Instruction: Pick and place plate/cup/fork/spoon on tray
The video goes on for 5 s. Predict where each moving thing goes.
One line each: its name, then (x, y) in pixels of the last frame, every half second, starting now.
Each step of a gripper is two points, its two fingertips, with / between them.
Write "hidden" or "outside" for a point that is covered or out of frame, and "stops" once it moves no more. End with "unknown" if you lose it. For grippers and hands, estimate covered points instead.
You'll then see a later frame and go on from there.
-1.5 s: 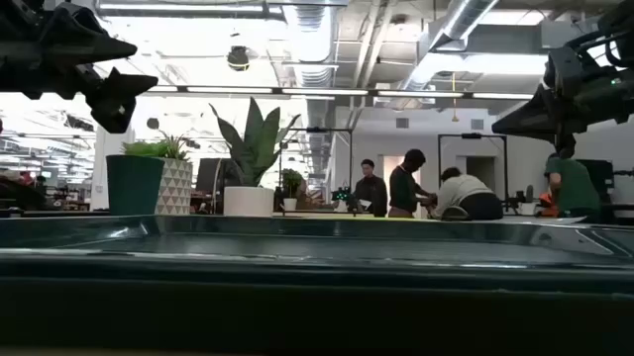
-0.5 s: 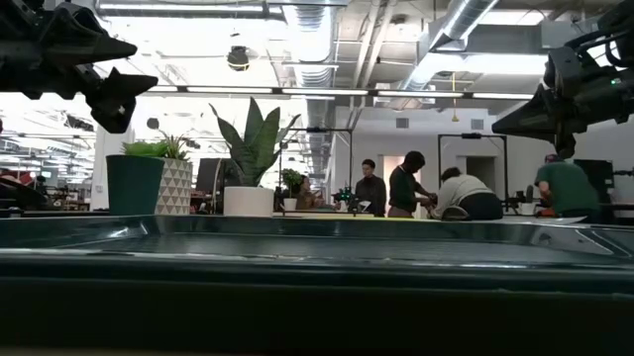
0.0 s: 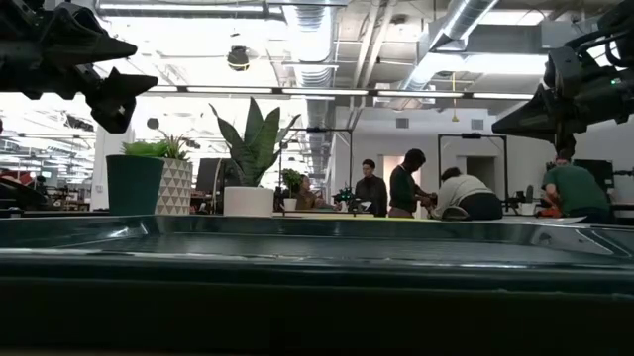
teal plastic cup: (135, 188) (135, 188) (135, 188) (135, 188) (135, 188) (135, 188) (135, 188) (135, 188) (141, 187) (173, 153) (188, 114)
robot's left gripper: (155, 81)/(135, 54) (169, 91)/(165, 59) (170, 101)/(171, 73) (172, 39)/(164, 7) (228, 8)/outside (142, 73)/(165, 71) (112, 129)/(137, 130) (110, 168)/(134, 170) (125, 172)/(127, 173) (163, 136)/(163, 136) (191, 70)/(191, 70)
robot's right gripper: (492, 129)/(492, 131) (490, 123)/(491, 126) (490, 121)/(490, 124) (490, 52)/(489, 70) (459, 41)/(469, 71) (429, 112)/(448, 132) (417, 112)/(436, 132) stops

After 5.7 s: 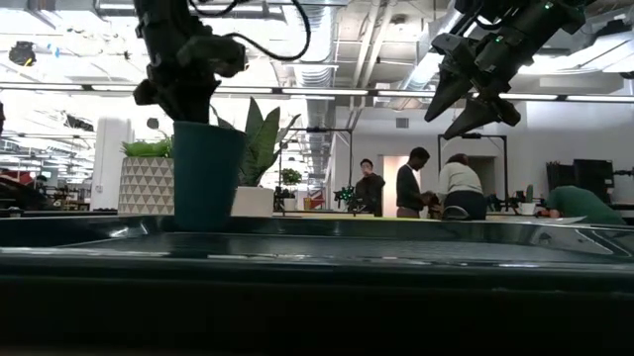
teal plastic cup: (207, 175) (236, 163) (316, 153) (326, 179) (270, 149) (253, 164) (236, 178) (247, 173) (256, 169) (262, 175) (269, 182)
robot's left gripper: (203, 149)/(203, 149) (237, 123)/(237, 123) (307, 135)/(307, 135) (324, 166)/(324, 166) (266, 126)/(266, 126) (233, 150)/(233, 150) (228, 155)/(228, 155) (242, 150)/(242, 150) (249, 148)/(249, 148) (257, 146)/(257, 146) (271, 162)/(271, 162)

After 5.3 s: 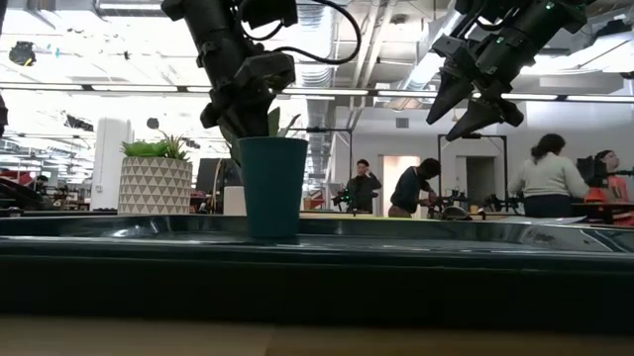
lime green plate: (352, 220) (352, 220) (352, 220) (352, 220) (352, 220) (352, 211) (356, 166) (360, 122) (344, 69) (332, 65) (331, 67)
robot's left gripper: (266, 161)/(266, 161) (268, 162)/(274, 160) (273, 136)/(292, 123) (249, 73)/(268, 58) (210, 82)/(232, 58) (212, 111)/(234, 84) (225, 100)/(245, 70) (239, 86)/(256, 54) (250, 67)/(263, 33) (278, 74)/(289, 40) (281, 70)/(281, 69)
robot's right gripper: (427, 122)/(446, 140) (427, 123)/(447, 141) (426, 164)/(453, 178) (412, 213)/(441, 225) (416, 228)/(435, 235) (424, 230)/(426, 231) (421, 185)/(421, 185) (414, 119)/(414, 119) (406, 67)/(406, 68) (396, 69)/(396, 70) (396, 69)/(396, 71)

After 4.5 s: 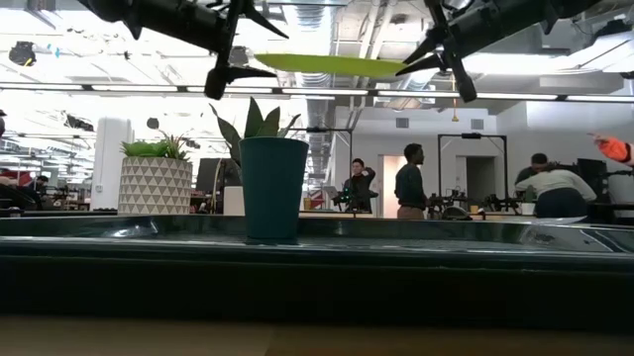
lime green plate: (332, 65) (331, 67) (317, 42) (260, 35) (154, 80) (92, 134) (110, 164) (122, 163) (130, 162) (133, 167) (136, 173)
robot's left gripper: (278, 74)/(289, 40) (281, 70)/(281, 69) (274, 53)/(274, 53) (219, 2)/(219, 2) outside (27, 83)/(27, 82) (59, 131)/(59, 131) (65, 141)/(65, 141) (81, 135)/(81, 135) (82, 141)/(90, 133) (73, 159)/(117, 122)
robot's right gripper: (396, 69)/(396, 70) (396, 69)/(396, 71) (398, 55)/(404, 72) (418, 41)/(427, 65) (421, 53)/(431, 76) (422, 56)/(432, 78) stops

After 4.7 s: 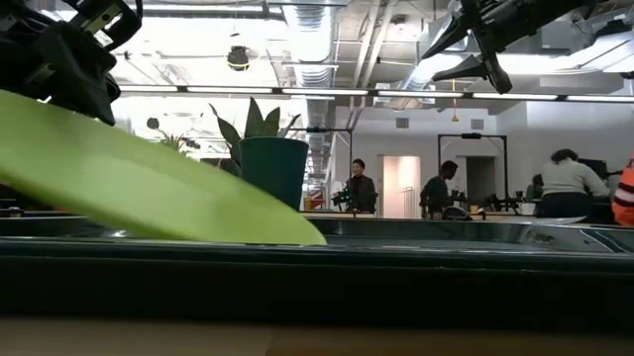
lime green plate: (134, 170) (137, 175) (141, 184) (150, 192) (162, 193) (179, 213) (190, 229) stops
robot's left gripper: (80, 150)/(106, 126) (75, 159)/(123, 122) (59, 167)/(114, 135) (56, 172)/(108, 146) (96, 161)/(136, 134) (89, 177)/(128, 151) (88, 179)/(126, 153) (118, 155)/(147, 122) (150, 120)/(174, 81) (150, 24)/outside outside
robot's right gripper: (423, 58)/(433, 80) (423, 58)/(433, 79) (424, 63)/(435, 84) (425, 64)/(436, 85) (425, 65)/(436, 85) (426, 66)/(437, 86) (427, 69)/(438, 89) (461, 118)/(477, 134) (498, 147)/(520, 167) (532, 79)/(557, 103) outside

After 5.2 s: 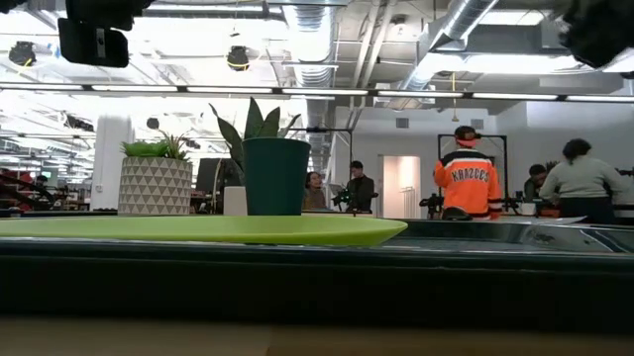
fork with wooden handle: hidden hidden hidden hidden hidden hidden (547, 119) (519, 111) (514, 114) (508, 116) (502, 119)
robot's left gripper: outside outside (177, 14)/outside (179, 26)/outside (179, 40)/outside (190, 53)/(199, 17) (243, 54)/(250, 17) (318, 71)/(330, 38) (389, 70)/(401, 34) (391, 75)/(403, 40) (388, 82)/(401, 48)
robot's right gripper: outside outside outside outside outside outside (517, 115)/(522, 118) (488, 106)/(493, 110) (487, 109)/(492, 113) (495, 111)/(498, 115) (485, 115)/(488, 118)

